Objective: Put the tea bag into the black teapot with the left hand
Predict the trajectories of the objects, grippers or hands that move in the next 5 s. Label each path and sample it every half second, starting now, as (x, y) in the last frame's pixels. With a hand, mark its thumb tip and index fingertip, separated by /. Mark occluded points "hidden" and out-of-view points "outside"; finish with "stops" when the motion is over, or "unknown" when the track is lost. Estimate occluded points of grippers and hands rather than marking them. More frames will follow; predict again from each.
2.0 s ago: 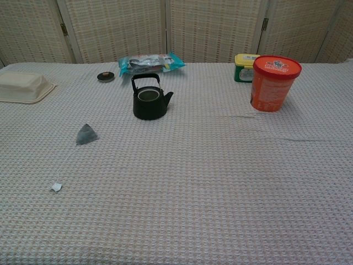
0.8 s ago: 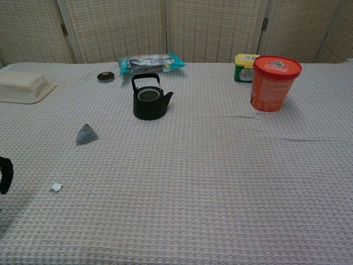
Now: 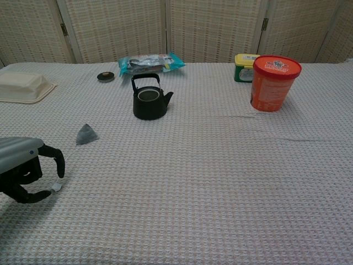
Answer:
pyramid tea bag: (87, 135) (87, 135) (87, 135) (87, 135) (86, 137) (81, 146) (112, 108) (114, 105) (138, 73) (138, 102) (143, 90)
left robot hand: (50, 193)/(61, 177) (55, 193)/(62, 181) (57, 193)/(61, 184) (58, 189)/(57, 186) (57, 171)/(55, 168) (65, 105)/(63, 101) (94, 54)/(92, 50) (117, 23)/(116, 18) (131, 25)/(129, 22) (137, 28)/(136, 24) (142, 36)/(141, 33)

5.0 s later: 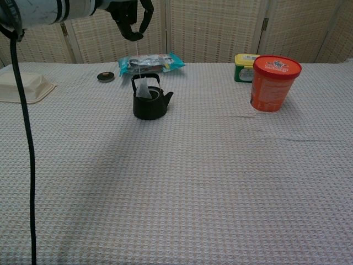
pyramid tea bag: (143, 90) (142, 105) (141, 95) (157, 91) (161, 90) (153, 92) (148, 94) stops
left robot hand: (142, 36)/(141, 33) (141, 45)/(140, 41) (145, 33)/(143, 29) (147, 38)/(145, 35) (145, 37)/(143, 33) (139, 38)/(138, 35) (132, 58)/(131, 55) (110, 103)/(132, 65) (92, 89)/(128, 71) (121, 92)/(151, 79) (130, 93)/(152, 85)

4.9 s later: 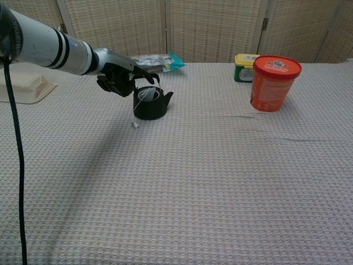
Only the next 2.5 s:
left robot hand: (130, 92)/(153, 83) (128, 100)/(151, 93) (134, 95)/(158, 85) (79, 62)/(112, 47) outside outside

